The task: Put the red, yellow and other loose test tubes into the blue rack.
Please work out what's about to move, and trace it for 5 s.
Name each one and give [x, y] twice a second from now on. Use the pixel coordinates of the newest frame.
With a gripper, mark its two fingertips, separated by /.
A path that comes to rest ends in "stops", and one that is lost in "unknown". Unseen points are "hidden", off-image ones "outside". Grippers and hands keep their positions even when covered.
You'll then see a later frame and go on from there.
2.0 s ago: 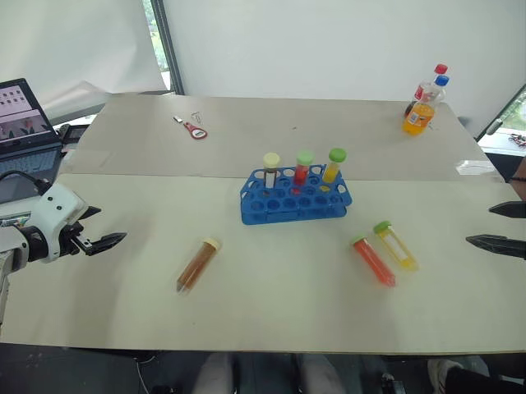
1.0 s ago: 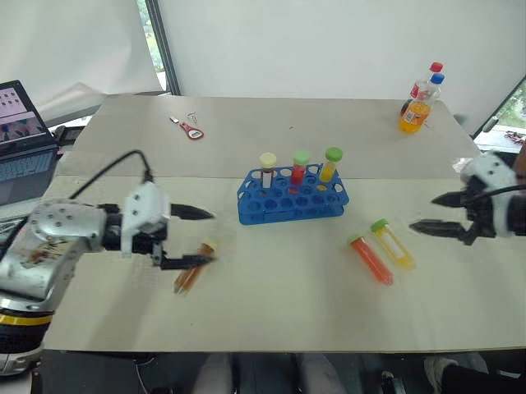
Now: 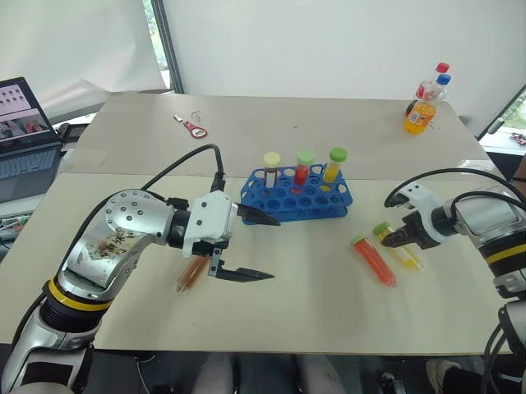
yellow test tube with green cap: [398, 247] [389, 212] [353, 171] [340, 174] [338, 176] [333, 190] [333, 194] [339, 194] [340, 194] [340, 194] hidden
red test tube with green cap: [374, 261] [374, 261] [374, 261] [374, 261] [374, 261] hidden [369, 259] [373, 261] [374, 261] [323, 196] [305, 177]
left gripper: [281, 224]/[275, 277] [265, 213]/[264, 258] [259, 200]/[266, 245] [261, 201]/[268, 245] [265, 196]/[275, 238] [267, 194]/[279, 235] [263, 201]/[272, 242] [265, 226]/[264, 272] [264, 234]/[259, 280] [239, 214]/[245, 256] [237, 203]/[248, 244]
right gripper: [390, 232]/[381, 243] [382, 201]/[373, 208] [357, 159]/[341, 164] [345, 161]/[329, 164] [344, 163]/[328, 166] [342, 185]/[317, 187] [366, 205]/[338, 217] [362, 224]/[352, 252] [366, 243]/[357, 258] [326, 183]/[311, 190] [313, 166]/[295, 169]

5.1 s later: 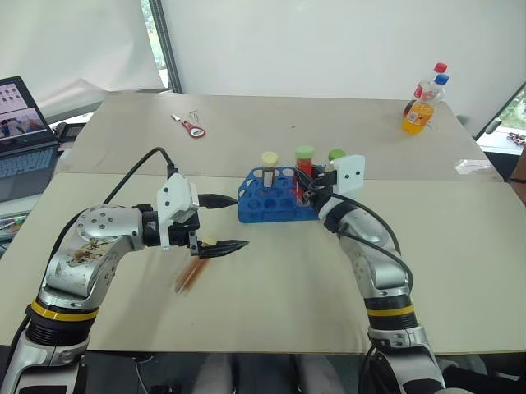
yellow test tube with green cap: hidden hidden [334, 195] [337, 195] [340, 195] [342, 196] [348, 197] [348, 197] [348, 197] [348, 197] [343, 195]
red test tube with green cap: [304, 176] [304, 183] [301, 195] [303, 196] [307, 196] [308, 196] [314, 197] [314, 197] [314, 197] [313, 197] [309, 196]
brown test tube with cream cap: [197, 266] [196, 267] [193, 267] [195, 267] [198, 265] [201, 258] [235, 218] [283, 174] [288, 180] [285, 185] [275, 196]
left gripper: [238, 201]/[250, 242] [239, 199]/[254, 236] [237, 193]/[257, 223] [215, 217]/[237, 240] [198, 251]/[217, 266] [211, 243]/[221, 251] [243, 201]/[253, 211] [284, 153]/[300, 163] [290, 161]/[305, 170] [281, 168]/[299, 177] [258, 181]/[277, 211]
right gripper: [312, 166]/[293, 168] [313, 174]/[293, 175] [314, 186]/[288, 186] [305, 206]/[284, 221] [297, 228]/[288, 258] [304, 228]/[296, 259] [322, 229]/[311, 259] [347, 230]/[330, 257] [351, 227]/[331, 252] [358, 210]/[334, 232] [376, 199]/[344, 224]

